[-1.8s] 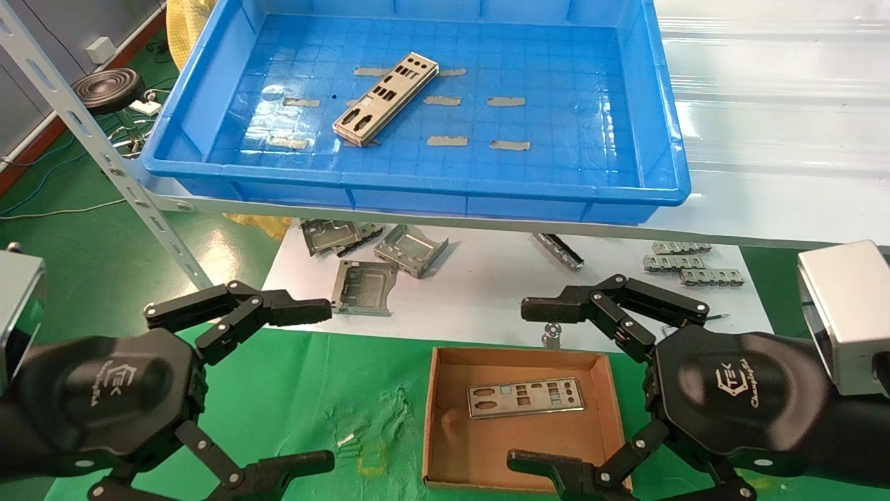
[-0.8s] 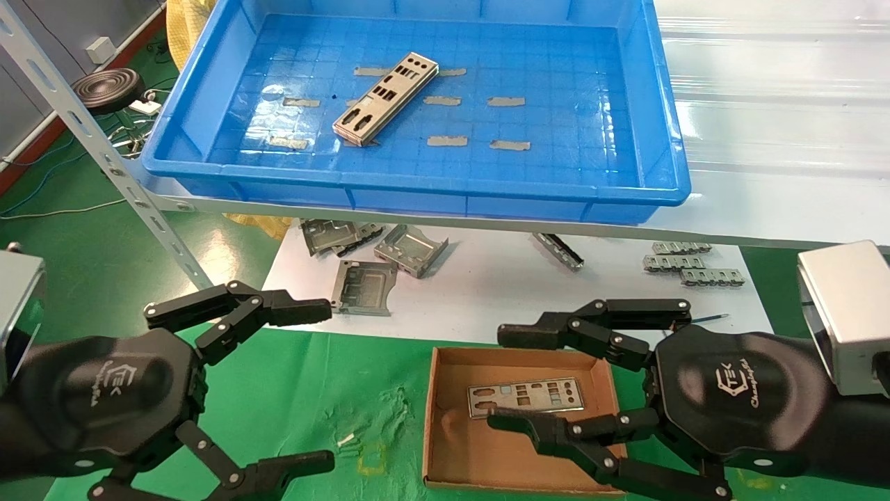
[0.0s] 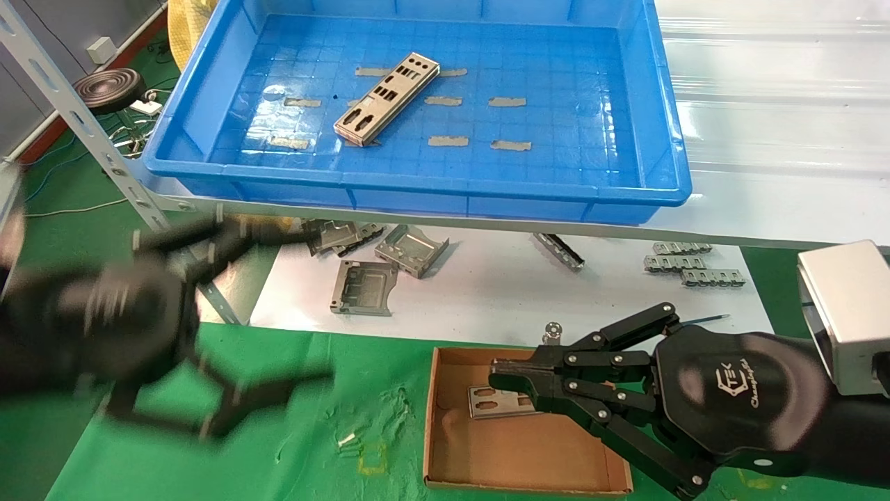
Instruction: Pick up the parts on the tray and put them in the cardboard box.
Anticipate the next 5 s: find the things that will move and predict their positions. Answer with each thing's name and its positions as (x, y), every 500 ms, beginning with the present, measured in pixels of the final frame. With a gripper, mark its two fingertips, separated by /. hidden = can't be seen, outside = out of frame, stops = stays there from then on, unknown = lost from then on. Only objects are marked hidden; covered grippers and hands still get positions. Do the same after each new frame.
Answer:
metal I/O shield plate: (387, 97) (387, 97) (387, 97) (387, 97) (387, 97) (389, 99) (389, 99) (389, 97) (389, 79) (399, 99) (424, 199)
robot's left gripper: (341, 336)/(328, 234) (420, 181)/(393, 114) (443, 118)/(410, 67) (431, 110)/(395, 67) (426, 115)/(390, 74) (423, 111)/(392, 77) (417, 97)/(398, 77) (413, 93)/(398, 77) (414, 71)/(400, 56) (419, 40)/(404, 24) (445, 106)/(436, 84)
robot's right gripper: (492, 388)/(493, 374) (492, 385)/(493, 377) (492, 385)/(493, 377) (492, 385)/(493, 377) (492, 391)/(493, 371) (497, 419)/(500, 348) (510, 453)/(514, 324) (519, 467)/(522, 316) stops

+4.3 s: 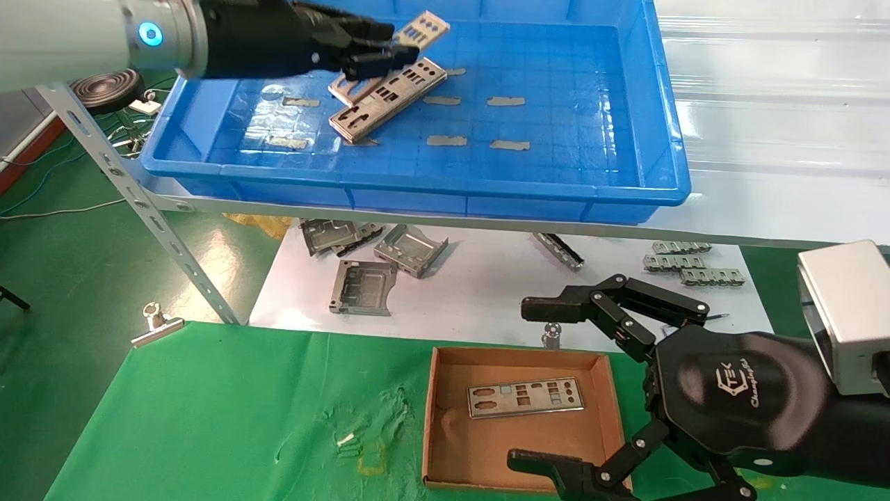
metal I/O shield plate: (389, 58) (414, 159) (439, 260) (476, 334) (516, 401) (511, 400) (507, 400) stops
robot's left gripper: (415, 52)/(400, 36) (437, 57)/(424, 39) (443, 230)/(440, 204) (486, 384)/(487, 358) (527, 415)/(528, 391) (527, 408)/(527, 382) (544, 416)/(540, 367) (541, 420)/(531, 347) (514, 406)/(500, 327) (462, 390)/(448, 307) (398, 394)/(388, 301)

